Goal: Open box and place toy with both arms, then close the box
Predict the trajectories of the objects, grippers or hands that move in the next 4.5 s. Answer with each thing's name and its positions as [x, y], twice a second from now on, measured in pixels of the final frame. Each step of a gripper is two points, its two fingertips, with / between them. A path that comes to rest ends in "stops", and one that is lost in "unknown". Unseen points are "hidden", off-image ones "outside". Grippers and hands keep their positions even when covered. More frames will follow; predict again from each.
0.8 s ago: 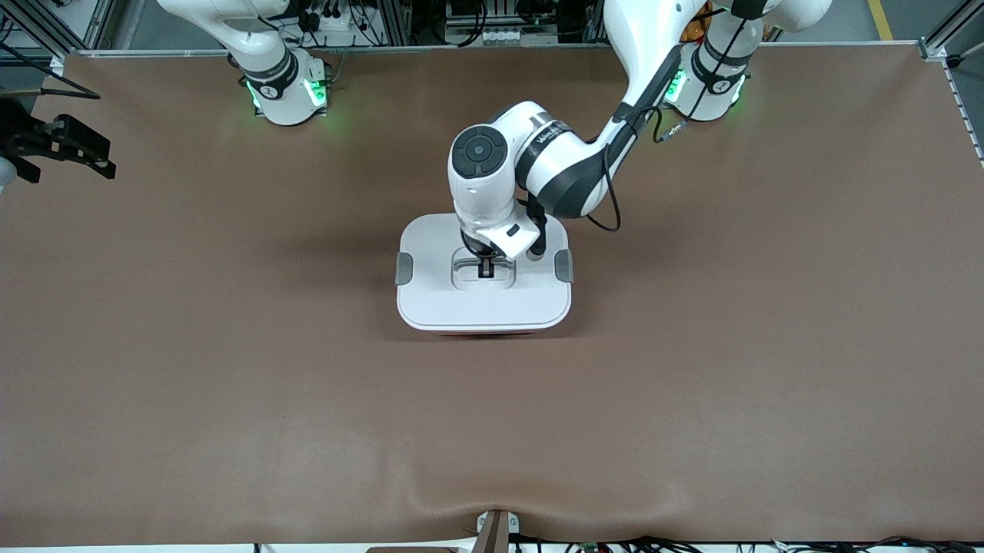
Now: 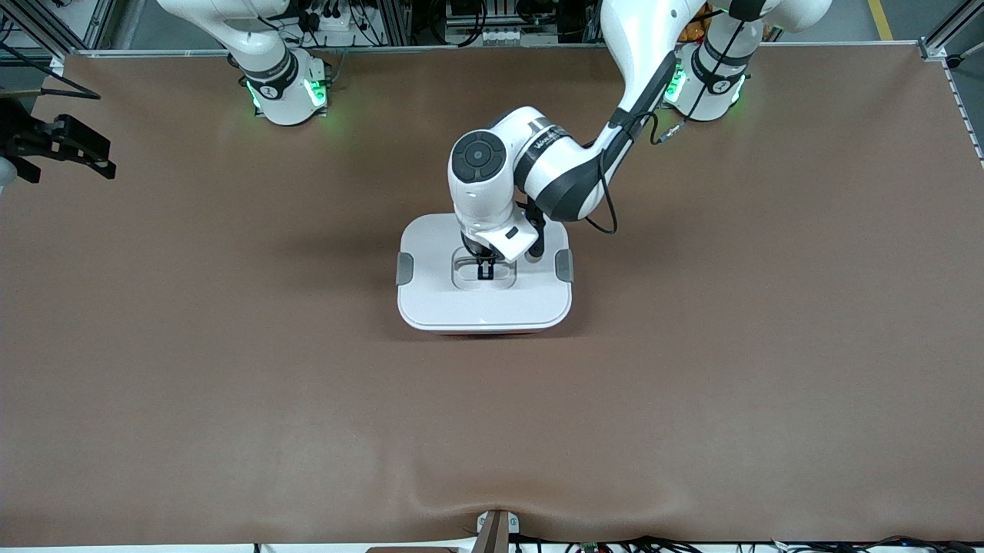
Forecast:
robot's left gripper: [487, 270]/[487, 250] [485, 277]/[485, 234] [502, 261]/[506, 215] [573, 248]/[592, 200] [690, 247]/[731, 208] [774, 255]/[830, 232] [845, 232]/[910, 223] [836, 173]/[902, 167] [830, 148]/[900, 142] [835, 151]/[906, 145]

